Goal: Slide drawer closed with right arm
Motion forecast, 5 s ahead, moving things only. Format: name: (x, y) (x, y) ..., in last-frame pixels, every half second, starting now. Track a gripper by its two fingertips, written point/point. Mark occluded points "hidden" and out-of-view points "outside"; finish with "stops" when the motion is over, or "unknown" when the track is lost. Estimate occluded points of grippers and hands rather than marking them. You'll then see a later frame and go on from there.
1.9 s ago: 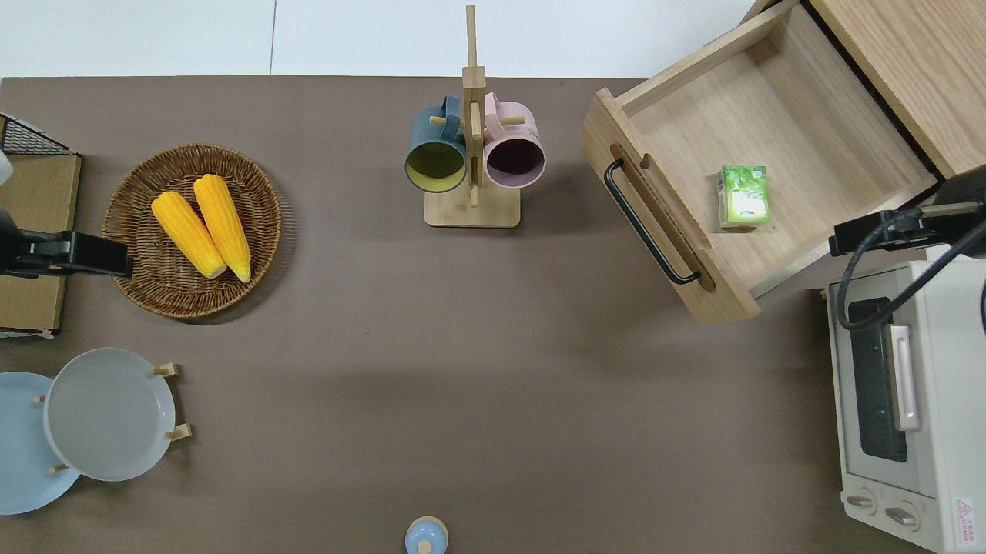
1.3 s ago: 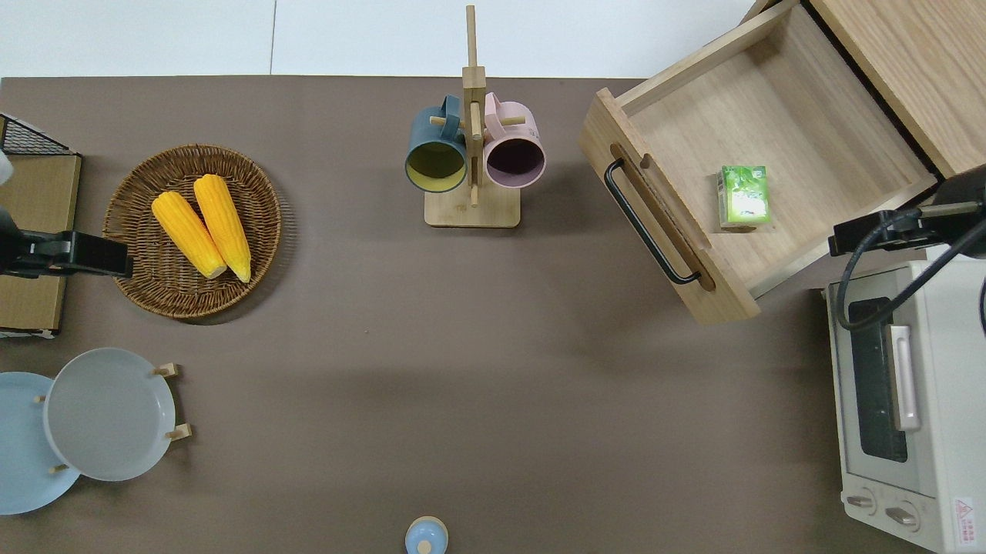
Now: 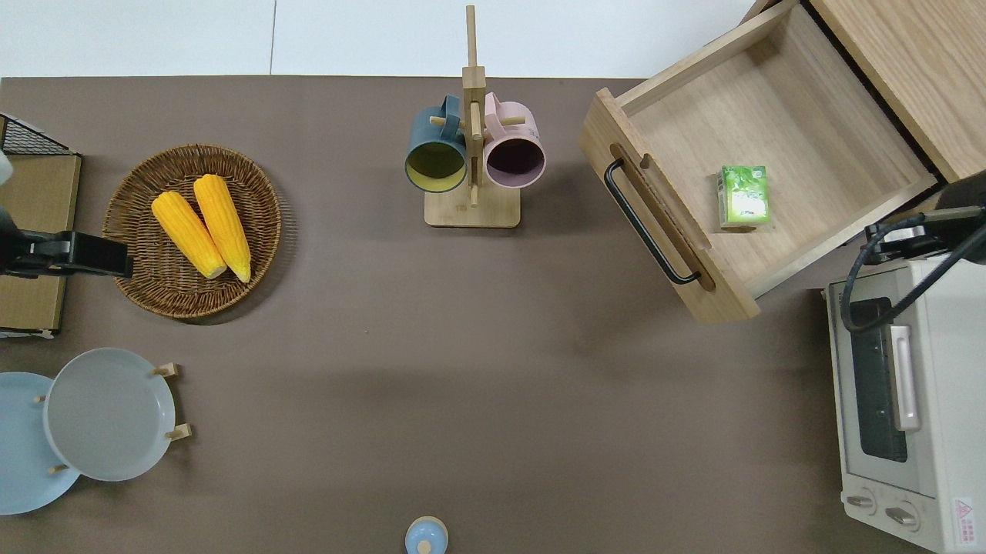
wooden drawer with black handle: (758, 160) (758, 160) (758, 160) (758, 160) (758, 160) (758, 160) (758, 160) (758, 160) (758, 160) (789, 141) (820, 123)
right gripper: (864, 239)/(866, 255) (878, 243)/(880, 260) (789, 262)/(790, 279) (678, 272)/(681, 288) (623, 260)/(630, 275) (607, 244)/(616, 260) (618, 231)/(627, 246) (637, 221)/(646, 237) (649, 215)/(658, 231) (679, 197)/(689, 212) (710, 178)/(719, 194)

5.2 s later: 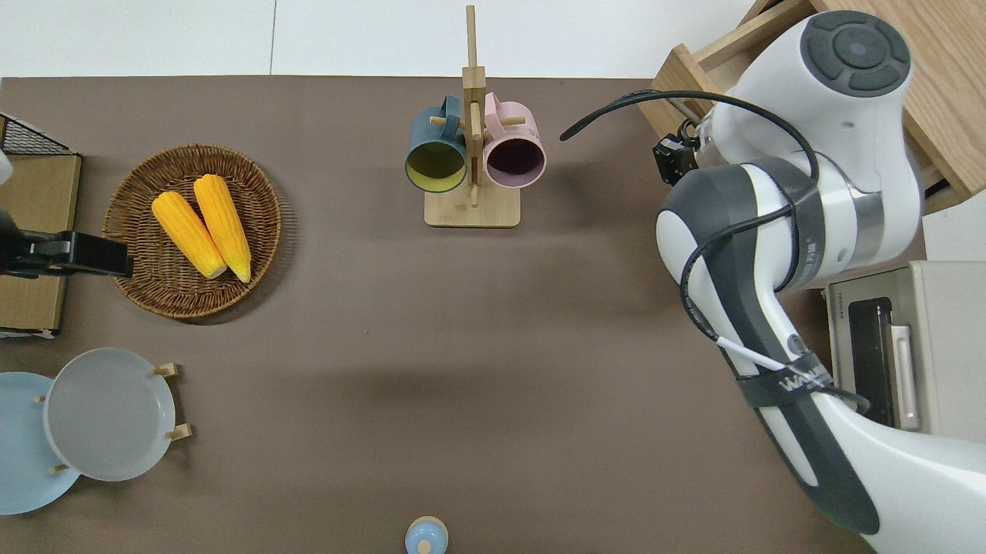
wooden drawer with black handle: (832, 115) (868, 94) (897, 75) (918, 63) (927, 56) stops
right gripper: (723, 171)/(732, 186) (758, 150)/(768, 165) (789, 132)/(798, 148) (811, 120)/(820, 135) (822, 114)/(831, 130) (829, 111)/(838, 126) (827, 118)/(836, 134) (819, 147)/(827, 162) (811, 176)/(818, 191) (819, 201)/(824, 217) (843, 223)/(847, 239)

